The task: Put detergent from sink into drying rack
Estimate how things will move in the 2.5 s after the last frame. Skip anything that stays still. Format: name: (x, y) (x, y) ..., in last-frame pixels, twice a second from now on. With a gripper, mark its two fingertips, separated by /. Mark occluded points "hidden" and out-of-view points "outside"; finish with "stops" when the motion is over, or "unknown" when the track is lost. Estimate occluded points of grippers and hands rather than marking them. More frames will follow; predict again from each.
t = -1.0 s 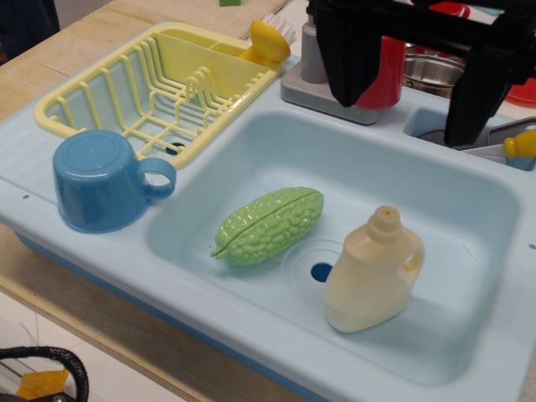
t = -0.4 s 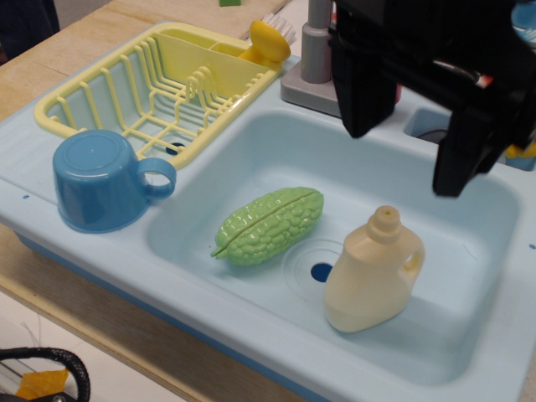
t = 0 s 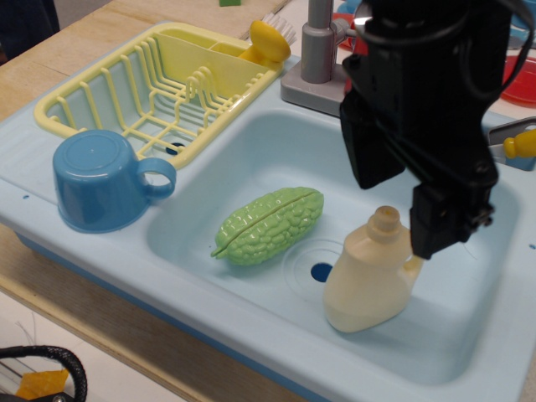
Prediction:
cream detergent bottle: (373, 275) (381, 282) (369, 282) (335, 103) (228, 5) (161, 113)
black robot gripper: (369, 186)/(424, 255) (367, 227)/(410, 282) (353, 249)/(384, 292) (341, 89)/(375, 128) outside outside

